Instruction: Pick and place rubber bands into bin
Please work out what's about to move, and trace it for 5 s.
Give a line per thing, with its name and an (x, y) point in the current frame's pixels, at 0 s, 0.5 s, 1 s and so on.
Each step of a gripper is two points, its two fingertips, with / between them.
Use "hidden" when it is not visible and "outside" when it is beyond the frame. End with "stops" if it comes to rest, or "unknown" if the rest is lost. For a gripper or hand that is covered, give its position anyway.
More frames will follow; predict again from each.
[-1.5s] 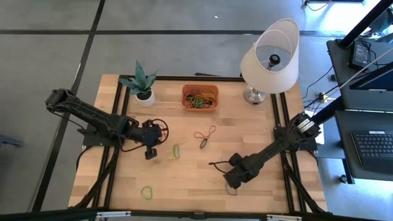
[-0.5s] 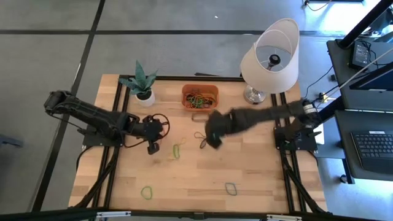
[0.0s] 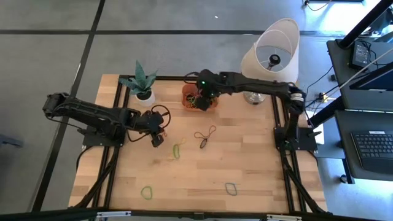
robot's left gripper: (164, 131)/(164, 131) (165, 128)/(165, 128) (165, 128)/(165, 128) (160, 128)/(160, 130) (156, 131)/(158, 136) (156, 136)/(156, 137) (158, 133)/(158, 133) (157, 135)/(158, 137) (154, 136)/(156, 139) (156, 138)/(156, 138) (156, 132)/(156, 132)
robot's right gripper: (202, 95)/(202, 95) (202, 97)/(203, 96) (203, 98)/(206, 93) (203, 107)/(206, 104) (210, 130)/(211, 128) (223, 147)/(225, 145) (231, 154)/(231, 154) (236, 152)/(237, 152) stops

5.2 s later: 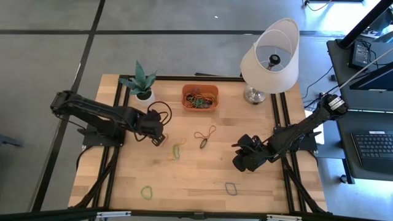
robot's left gripper: (156, 130)/(156, 130) (158, 130)/(158, 130) (161, 130)/(161, 130) (157, 128)/(159, 130) (156, 126)/(160, 130) (158, 123)/(161, 127) (160, 122)/(163, 126) (156, 128)/(156, 128) (158, 123)/(158, 123) (162, 127)/(164, 130) (163, 128)/(163, 128)

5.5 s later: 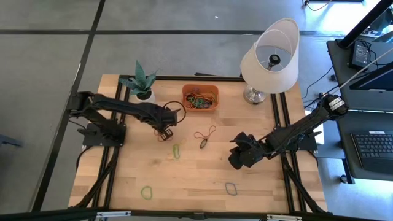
orange rubber band: (163, 136) (161, 137) (159, 138) (158, 136) (157, 126) hidden hidden hidden hidden hidden hidden
robot's left gripper: (163, 125)/(163, 125) (162, 122)/(162, 122) (157, 114)/(157, 114) (159, 126)/(159, 126) (153, 126)/(153, 126) (167, 123)/(167, 123) (191, 106)/(191, 106) (206, 93)/(206, 93) (206, 105)/(206, 105) (204, 104)/(207, 107) (202, 90)/(205, 93)
robot's right gripper: (230, 152)/(231, 151) (230, 152)/(231, 151) (230, 152)/(231, 151) (230, 150)/(230, 150) (229, 151)/(229, 150) (234, 150)/(234, 150) (240, 149)/(240, 149) stops

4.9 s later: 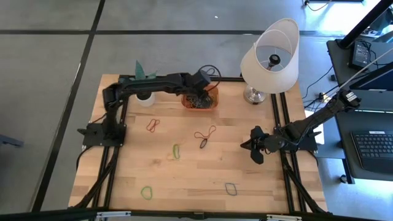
robot's left gripper: (204, 92)/(207, 95) (196, 107)/(196, 107) (173, 136)/(173, 136) (158, 142)/(158, 142) (155, 145)/(155, 145) (154, 147)/(154, 147) (154, 148)/(154, 148) (155, 144)/(155, 144) (162, 142)/(162, 142) (168, 142)/(168, 142) (169, 144)/(169, 144)
robot's right gripper: (241, 147)/(241, 146) (239, 147)/(239, 147) (227, 147)/(227, 147) (217, 158)/(217, 158) (232, 185)/(234, 182) (232, 187)/(235, 184) (227, 174)/(227, 174) (215, 130)/(215, 130) (209, 101)/(209, 101) (203, 101)/(203, 101) (201, 99)/(202, 96)

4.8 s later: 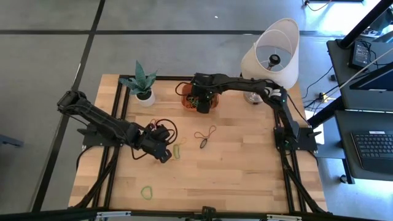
green rubber band: (147, 193) (147, 193) (147, 193) (147, 193) hidden hidden hidden hidden hidden (198, 101) (199, 102)
robot's left gripper: (169, 143)/(169, 143) (163, 146)/(163, 146) (150, 160)/(150, 160) (145, 175)/(145, 176) (150, 182)/(148, 187) (149, 184)/(148, 185) (148, 175)/(148, 175) (164, 152)/(164, 152) (194, 109)/(194, 109) (204, 95)/(204, 95) (201, 96)/(202, 98)
robot's right gripper: (201, 101)/(201, 100) (207, 99)/(209, 95) (209, 112)/(209, 112) (223, 145)/(223, 145) (227, 156)/(227, 156) (226, 154)/(226, 154) (226, 153)/(226, 153) (228, 156)/(228, 156) (237, 140)/(237, 140) (238, 137)/(238, 137) (238, 137)/(238, 137)

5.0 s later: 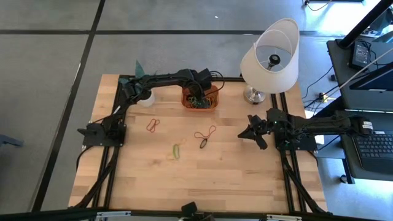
robot's left gripper: (201, 96)/(202, 98) (200, 93)/(203, 97) (198, 97)/(198, 98) (184, 123)/(184, 123) (168, 134)/(168, 134) (162, 139)/(162, 139) (158, 141)/(158, 141) stops
robot's right gripper: (238, 137)/(238, 137) (238, 135)/(238, 135) (237, 132)/(237, 131) (228, 120)/(229, 119) (214, 126)/(213, 122) (209, 138)/(207, 133) (210, 138)/(209, 136) (208, 132)/(208, 132) (199, 99)/(199, 99) (195, 94)/(195, 94) (196, 101)/(197, 99)

